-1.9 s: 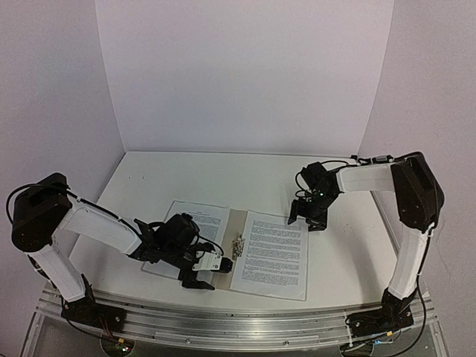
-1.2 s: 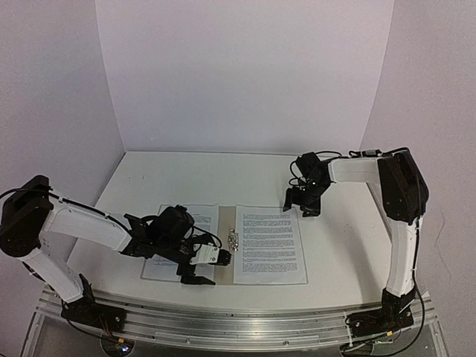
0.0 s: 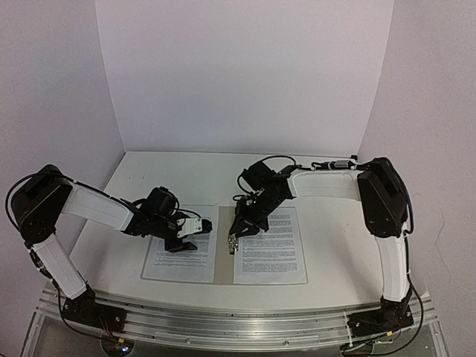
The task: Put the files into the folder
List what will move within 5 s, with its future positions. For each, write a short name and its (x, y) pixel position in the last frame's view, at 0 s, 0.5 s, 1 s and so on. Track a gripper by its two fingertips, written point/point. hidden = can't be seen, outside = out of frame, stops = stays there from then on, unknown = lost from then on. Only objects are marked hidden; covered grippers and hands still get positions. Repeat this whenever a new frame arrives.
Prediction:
printed sheets with heading: (184, 242) (184, 243) (185, 244) (185, 249) (184, 250) (183, 254) (184, 258) stops
robot's left gripper: (194, 230)/(195, 247) (195, 232)/(195, 249) (195, 232)/(196, 250) (195, 233)/(196, 251) (222, 213)/(225, 223) (220, 224)/(228, 226) (220, 231)/(228, 233) (224, 234)/(230, 236) stops
robot's right gripper: (230, 233)/(236, 236) (229, 239)/(233, 241) (233, 245)/(234, 245) (234, 247)/(234, 248) (233, 248)/(233, 248) (232, 248)/(232, 248) (231, 252)/(231, 252) (231, 251)/(233, 252) (231, 246)/(236, 249) (229, 241)/(236, 245) (226, 238)/(234, 243)

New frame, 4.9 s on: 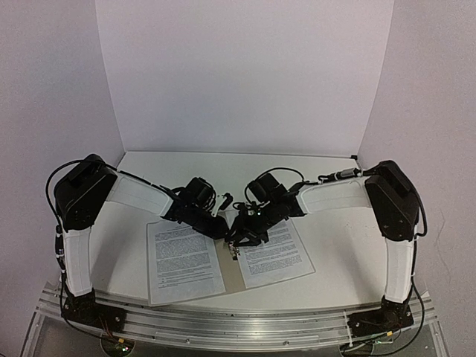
beige folder with metal clip: (225, 251) (225, 251) (226, 251) (226, 251) (226, 251) (227, 250) (227, 250) (227, 249) (231, 246) stops
printed sheets with heading: (184, 258) (184, 258) (184, 259) (186, 261) (186, 261) (188, 262) (189, 263) (190, 263) (198, 264) (202, 264) (204, 264)
printed text sheets: (268, 243) (268, 243) (268, 242) (269, 239) (269, 239) (268, 237) (268, 235) (269, 233) (269, 227) stops
robot's right gripper: (226, 240)/(234, 244) (228, 241)/(233, 243) (228, 245)/(234, 247) (233, 249)/(234, 250) (236, 251)/(236, 251) (238, 252)/(238, 252) (239, 252)/(242, 253) (240, 253)/(241, 254) (245, 246)/(249, 247) (248, 246)/(251, 247) (249, 245)/(251, 246)

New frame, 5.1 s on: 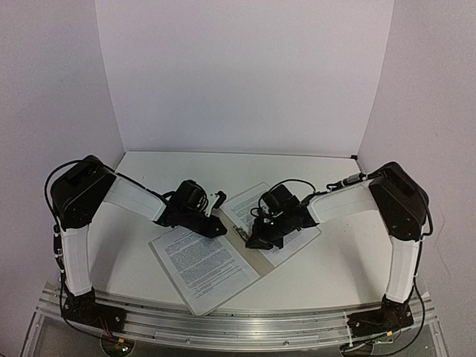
beige folder with metal clip: (234, 245) (238, 246) (241, 246) (241, 246) (245, 247) (244, 247) (240, 244) (224, 245) (220, 248) stops
printed sheets with heading: (205, 264) (207, 265) (208, 265) (208, 265) (210, 266) (209, 265) (206, 260) (188, 261) (177, 261) stops
printed text sheets: (270, 224) (275, 224) (277, 225) (278, 225) (282, 225) (281, 224) (277, 221) (262, 224) (259, 233) stops
robot's left gripper: (221, 232)/(224, 233) (221, 232)/(224, 233) (221, 232)/(224, 233) (221, 232)/(223, 233) (221, 232)/(223, 232) (220, 231)/(222, 232) (228, 227)/(232, 231) (227, 227)/(224, 240) (223, 235)/(219, 243) (223, 240)/(219, 247) (223, 241)/(222, 244)
robot's right gripper: (249, 245)/(251, 246) (253, 245)/(256, 247) (255, 245)/(256, 246) (257, 246)/(257, 247) (260, 246)/(261, 247) (260, 246)/(260, 247) (255, 244)/(255, 244) (234, 247)/(235, 248) (226, 254)/(226, 254) stops

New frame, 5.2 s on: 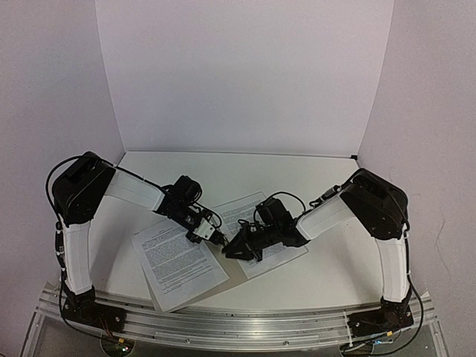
robot's left gripper: (223, 242)/(222, 243) (226, 243)/(225, 244) (227, 244)/(226, 244) (227, 244)/(226, 244) (227, 244)/(226, 245) (229, 239)/(223, 248) (221, 239)/(215, 249) (215, 256)/(209, 264) stops
robot's right gripper: (223, 252)/(227, 257) (224, 252)/(229, 258) (227, 252)/(232, 258) (231, 247)/(236, 252) (233, 251)/(233, 252) (233, 251)/(233, 251) (236, 252)/(236, 252) (237, 252)/(238, 252) (239, 253)/(240, 253) (240, 254)/(240, 254) (240, 249)/(240, 249)

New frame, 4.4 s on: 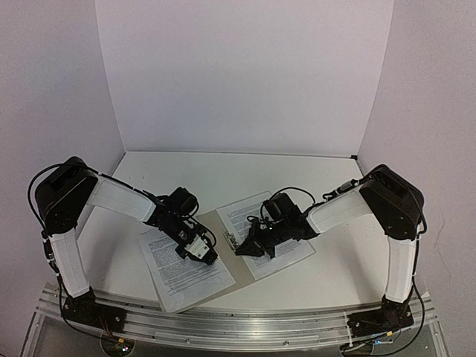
printed text sheets: (266, 234) (264, 233) (263, 231) (262, 230) (263, 231) (263, 232) (263, 233) (264, 233) (268, 236) (271, 240) (271, 242)
robot's left gripper: (216, 257)/(210, 264) (216, 255)/(210, 263) (216, 255)/(210, 262) (216, 255)/(209, 262) (216, 254)/(210, 262) (216, 255)/(210, 262) (220, 242)/(213, 254) (192, 206)/(194, 213) (198, 236)/(199, 244) (206, 245)/(204, 254) (189, 205)/(190, 219)
robot's right gripper: (240, 255)/(240, 255) (239, 249)/(239, 249) (242, 252)/(242, 252) (239, 252)/(240, 252) (239, 249)/(240, 249) (238, 246)/(245, 251) (244, 228)/(253, 234) (289, 214)/(304, 216) (287, 221)/(302, 223) (289, 228)/(304, 230) (231, 240)/(250, 238)

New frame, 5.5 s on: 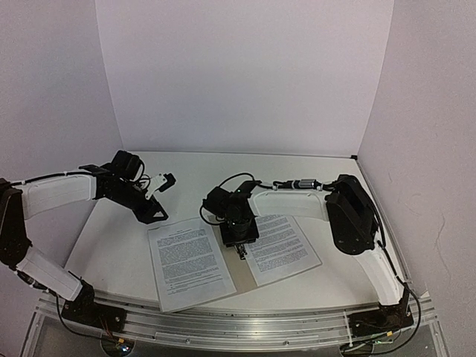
beige folder with metal clip: (231, 253) (236, 245) (230, 238) (225, 231) (225, 233) (230, 238) (231, 239) (233, 233) (229, 234) stops
printed sheets with heading: (189, 263) (191, 246) (187, 231) (185, 217) (192, 218) (197, 218) (200, 219) (217, 214) hidden hidden hidden
printed text sheets: (271, 242) (278, 243) (273, 240) (267, 238) (258, 241) (260, 250) (260, 253) (248, 249) hidden hidden hidden
robot's left gripper: (159, 209)/(166, 218) (142, 202)/(155, 206) (151, 223)/(164, 219) (172, 206)/(179, 201) (195, 195)/(202, 193) (204, 190)/(214, 190) (206, 193)/(216, 194) (218, 198)/(230, 201) (244, 206)/(256, 211) (202, 188)/(211, 190) (175, 242)/(183, 248)
robot's right gripper: (233, 243)/(245, 241) (240, 239)/(246, 239) (239, 229)/(243, 232) (233, 226)/(237, 229) (217, 228)/(226, 234) (219, 226)/(232, 233) (259, 210)/(276, 219) (283, 238)/(298, 249) (262, 216)/(275, 228) (288, 207)/(304, 214) (290, 212)/(307, 218)

